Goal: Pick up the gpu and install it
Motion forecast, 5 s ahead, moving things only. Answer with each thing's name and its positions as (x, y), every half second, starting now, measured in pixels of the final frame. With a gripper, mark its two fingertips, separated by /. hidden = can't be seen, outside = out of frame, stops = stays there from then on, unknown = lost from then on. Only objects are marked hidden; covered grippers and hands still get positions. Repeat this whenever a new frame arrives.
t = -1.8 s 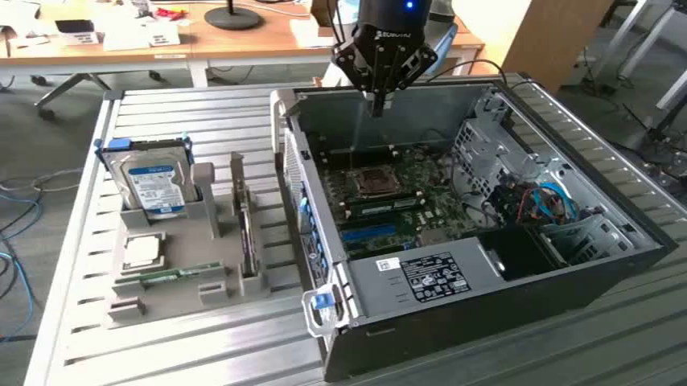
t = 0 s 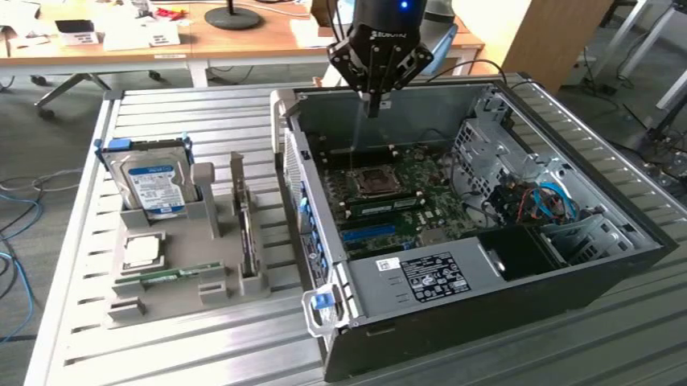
gripper: (369, 114)/(368, 114) (362, 115)/(361, 115) (353, 116)/(353, 116) (344, 116)/(344, 116) (337, 117)/(336, 117) (330, 118)/(329, 118) (322, 118)/(322, 118) (311, 119)/(311, 119) (299, 120)/(299, 121) (288, 122)/(288, 122) (276, 123)/(276, 123)

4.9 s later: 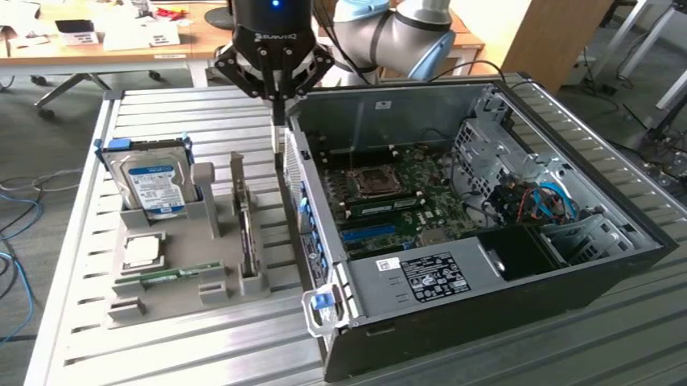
gripper: (279, 122)/(278, 123) (266, 124)/(266, 124) (256, 125)/(256, 125) (249, 126)/(248, 126) (243, 126)/(242, 126) (239, 127)/(239, 127) (239, 127)/(239, 127) (238, 127)/(238, 127) (237, 128)/(236, 128) (233, 132)/(232, 132) (233, 138)/(232, 138)

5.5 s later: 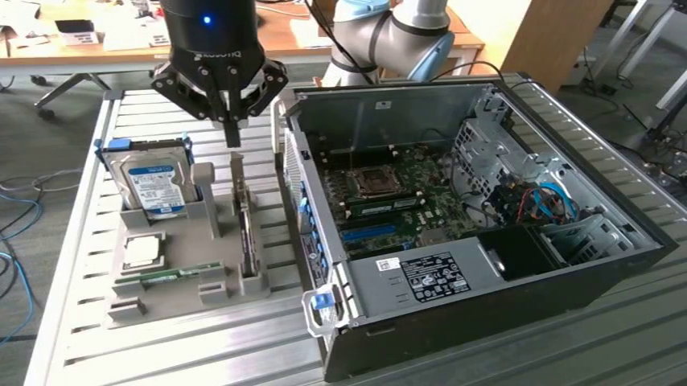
gripper: (234, 144)/(233, 144) (235, 150)/(234, 150) (235, 157)/(235, 157) (236, 160)/(235, 160) (236, 162)/(235, 162) (236, 162)/(235, 162) (236, 162)/(235, 163) (238, 162)/(234, 163) (249, 161)/(222, 163) stops

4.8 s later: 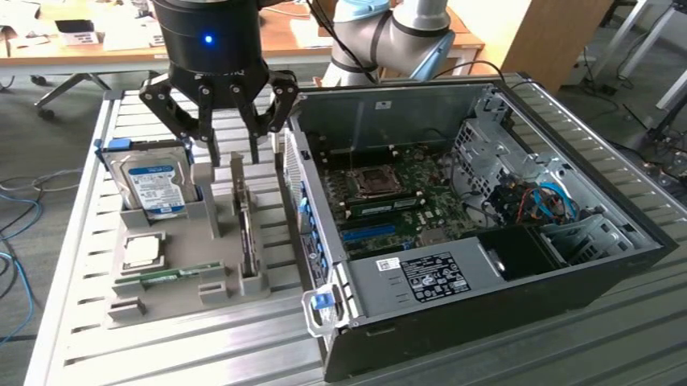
gripper: (253, 160)/(218, 163) (253, 161)/(218, 164) (253, 162)/(218, 165) (254, 164)/(219, 167) (254, 166)/(219, 169) (254, 166)/(219, 169) (254, 168)/(219, 171) (254, 169)/(220, 172) stops

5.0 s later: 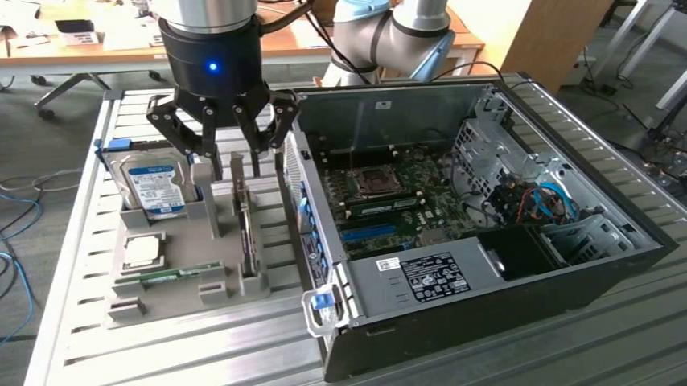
gripper: (255, 174)/(221, 177) (255, 175)/(221, 178) (255, 177)/(221, 180) (255, 180)/(222, 183) (256, 185)/(223, 188) (256, 189)/(224, 192) (256, 192)/(224, 195) (257, 195)/(225, 198) stops

